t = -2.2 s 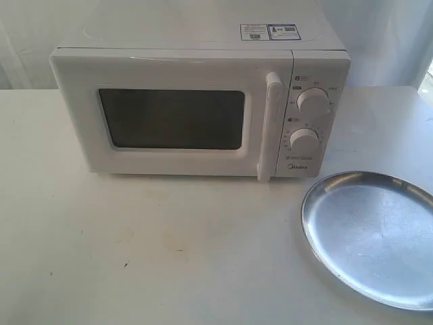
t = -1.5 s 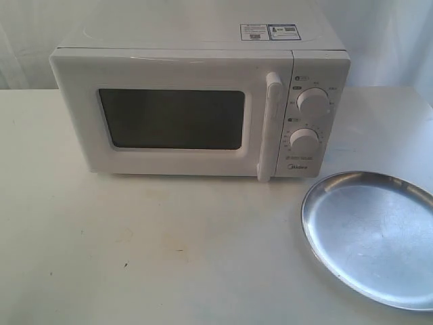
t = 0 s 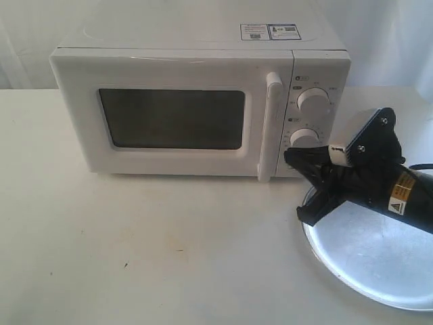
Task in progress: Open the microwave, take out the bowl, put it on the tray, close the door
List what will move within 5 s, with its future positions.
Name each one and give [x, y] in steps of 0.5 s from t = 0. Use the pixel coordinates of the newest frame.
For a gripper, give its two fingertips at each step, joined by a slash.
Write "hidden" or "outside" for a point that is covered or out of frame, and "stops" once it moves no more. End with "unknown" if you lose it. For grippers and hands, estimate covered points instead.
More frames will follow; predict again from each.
white microwave door: [176, 112] [176, 112] [176, 112] [176, 112] [175, 118] [173, 136] [174, 138] [173, 141] [171, 142] [99, 202] [44, 193]
black robot gripper: [285, 156]/[289, 150] [273, 154]/[293, 137] [264, 151]/[292, 130] [259, 147]/[282, 133] [248, 155]/[265, 147] [228, 194]/[237, 181] [232, 203]/[244, 189] [259, 194]/[271, 182] [312, 141]/[317, 137] [238, 163]/[242, 158] [218, 131]/[223, 127]

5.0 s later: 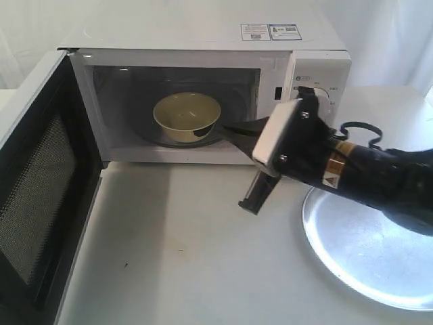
white microwave door: [44, 193] [44, 193] [44, 193] [44, 193] [44, 193] [44, 193] [44, 193] [44, 193] [44, 193] [114, 176] [161, 152]
cream bowl: [187, 117] [187, 117] [195, 104] [176, 144] hidden hidden hidden [363, 209] [363, 209] hidden hidden
black robot gripper: [218, 131]/[223, 127] [181, 148]/[201, 108] [184, 123]/[192, 115] [164, 161]/[173, 154] [222, 180]/[231, 174] [279, 200]/[289, 193] [288, 206]/[298, 199] [141, 169]/[147, 162] outside [47, 152]/[54, 148] [83, 124]/[89, 120]

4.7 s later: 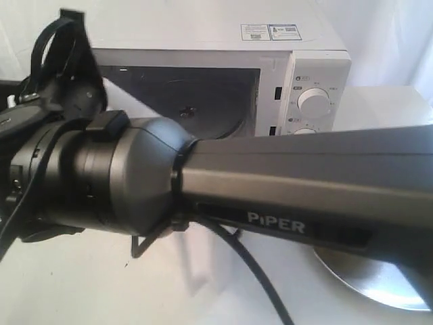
white microwave door: [149, 168] [169, 142] [176, 127] [177, 119] [177, 117] [177, 116] [176, 112] stops
black robot gripper: [47, 152]/[54, 148] [107, 104]/[112, 101] [165, 92]/[171, 89] [127, 129]/[134, 126] [129, 139]/[134, 135] [155, 125]/[160, 121] [171, 105]/[177, 102] [192, 105]/[196, 101] [354, 176]/[355, 165] [415, 199]/[418, 181] outside

